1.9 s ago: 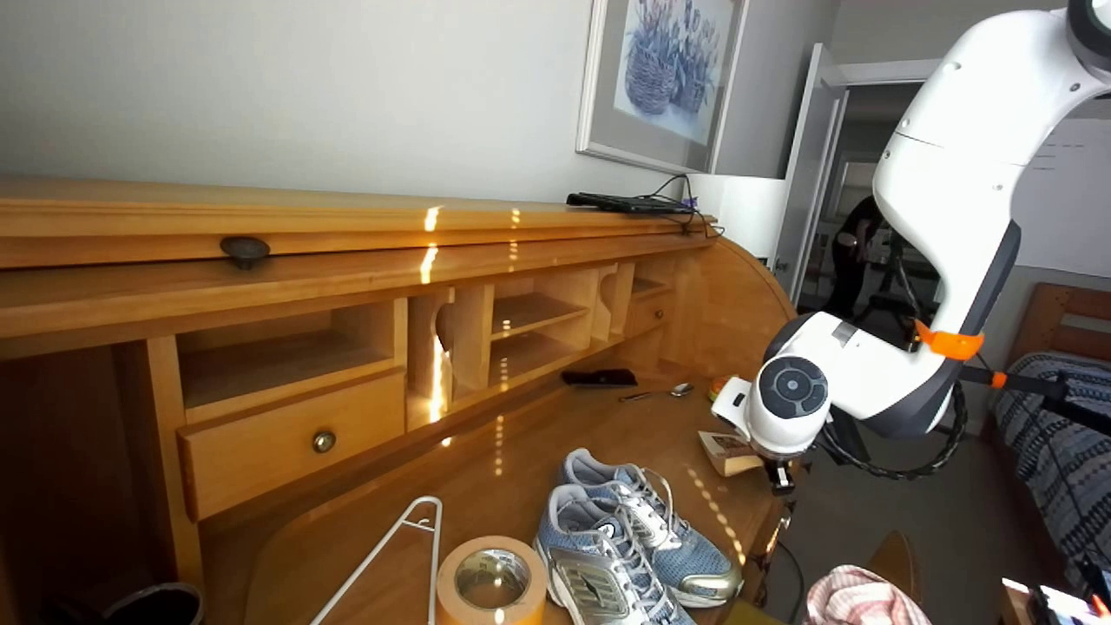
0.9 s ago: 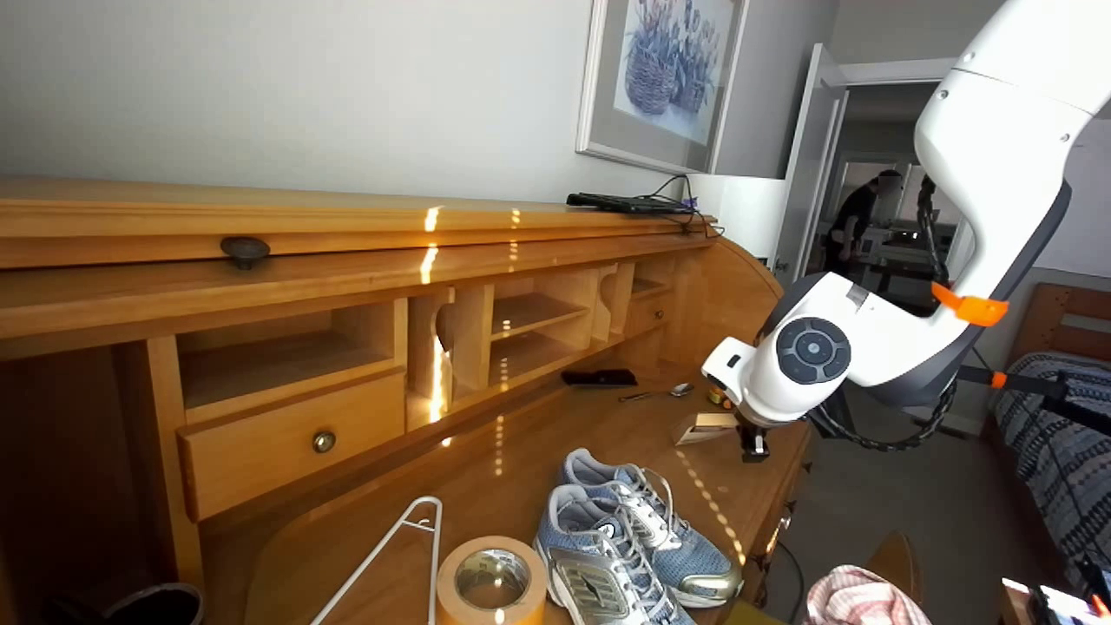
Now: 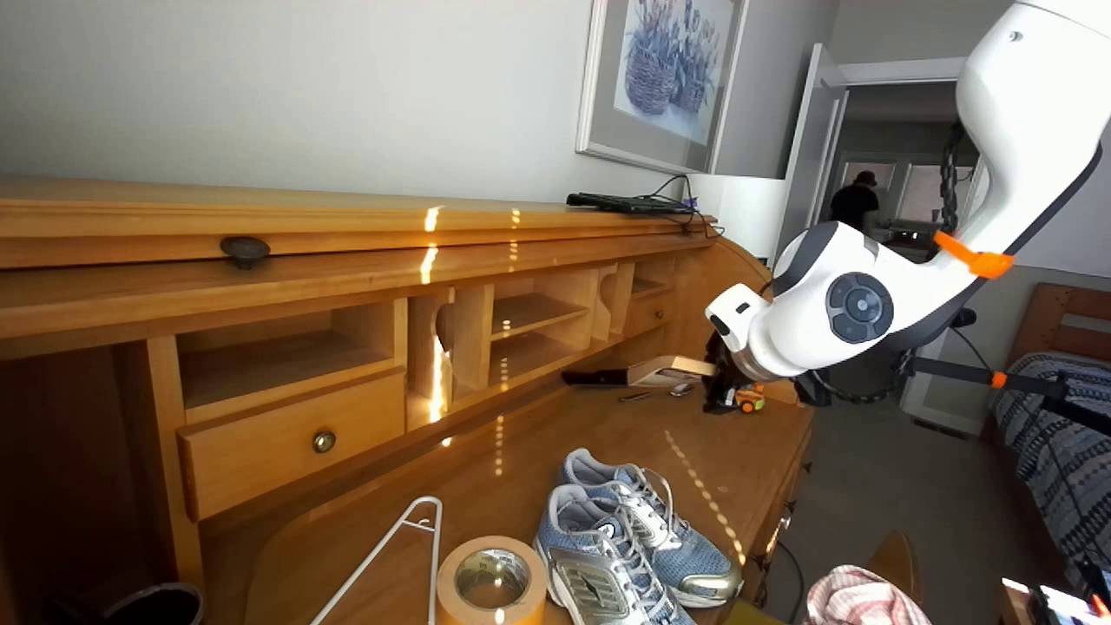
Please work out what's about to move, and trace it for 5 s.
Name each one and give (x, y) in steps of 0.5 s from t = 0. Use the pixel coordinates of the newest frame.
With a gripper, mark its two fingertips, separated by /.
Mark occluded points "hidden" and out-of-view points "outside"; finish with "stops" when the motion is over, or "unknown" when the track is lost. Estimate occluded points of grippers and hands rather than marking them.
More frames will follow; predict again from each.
paperback book: (670, 370) (648, 343) (628, 319) (629, 317) (641, 315) (641, 308) (648, 311) (654, 309) (658, 297) (656, 282) (660, 279)
gripper: (699, 369)/(699, 381) (684, 350)/(683, 361) (654, 323)/(651, 335) (661, 327)/(658, 338) (667, 324)/(664, 335) (671, 321)/(668, 331) (681, 325)/(678, 335) (682, 321)/(678, 330) (686, 311)/(681, 319) (684, 299)/(678, 305) (679, 295)/(672, 301)

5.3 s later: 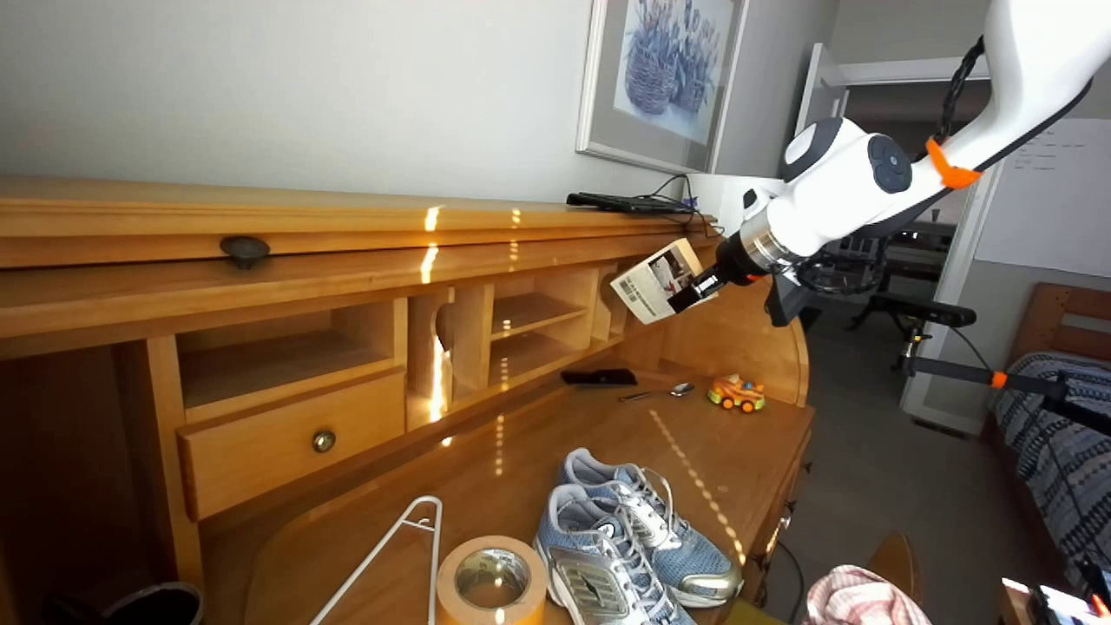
paperback book: (663, 279) (646, 283) (644, 286) (649, 298) (649, 305) (646, 305) (643, 304) (638, 309) (628, 303) (618, 297) (612, 301)
gripper: (682, 298)/(675, 304) (663, 302)/(657, 307) (665, 306)/(659, 310) (668, 316)/(662, 319) (670, 326)/(665, 329) (664, 325)/(659, 329) (659, 323)/(655, 327) (655, 328)/(650, 333) (642, 329)/(637, 333) (632, 313)/(627, 317) (627, 319)/(622, 324)

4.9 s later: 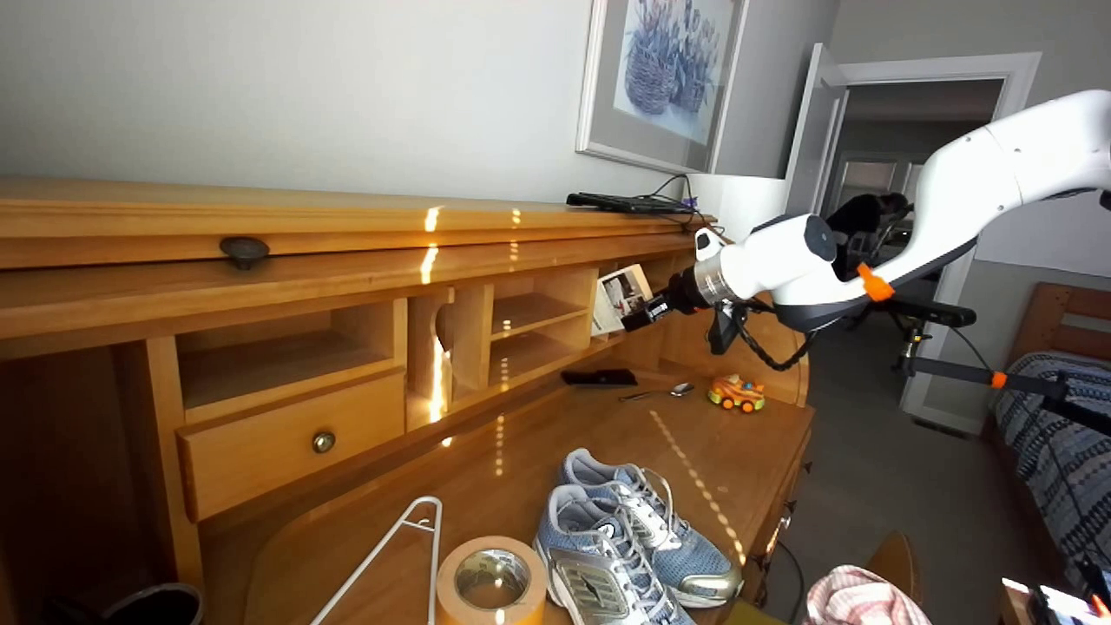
paperback book: (613, 300) (606, 302) (602, 302) (599, 302) (594, 303) (591, 304) (590, 305) (589, 311) stops
gripper: (628, 317)/(623, 322) (621, 319)/(616, 324) (616, 318)/(611, 323) (612, 318)/(607, 322) (606, 318)/(601, 323) (602, 319)/(597, 324) (601, 319)/(596, 324) (604, 315)/(589, 327) (603, 315)/(587, 328) (598, 319)/(588, 327) (615, 309)/(594, 324)

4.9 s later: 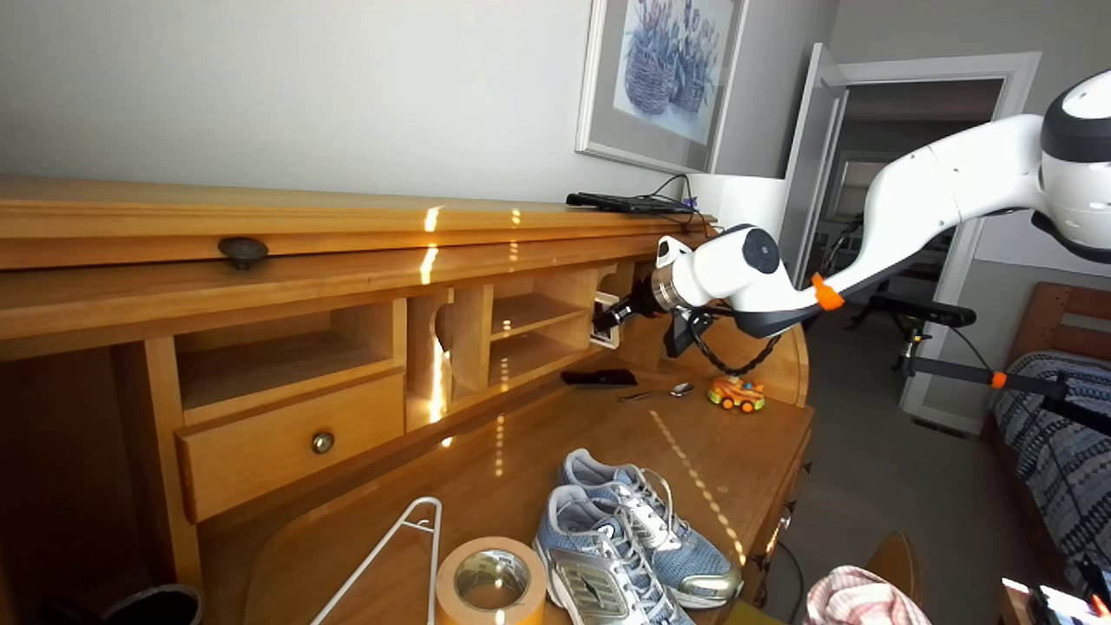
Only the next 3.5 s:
gripper: (612, 311)/(593, 324) (618, 303)/(591, 322) (620, 299)/(592, 318) (639, 290)/(609, 311) (681, 289)/(648, 309) (732, 304)/(695, 323) (743, 330)/(709, 350) (742, 332)/(710, 352)

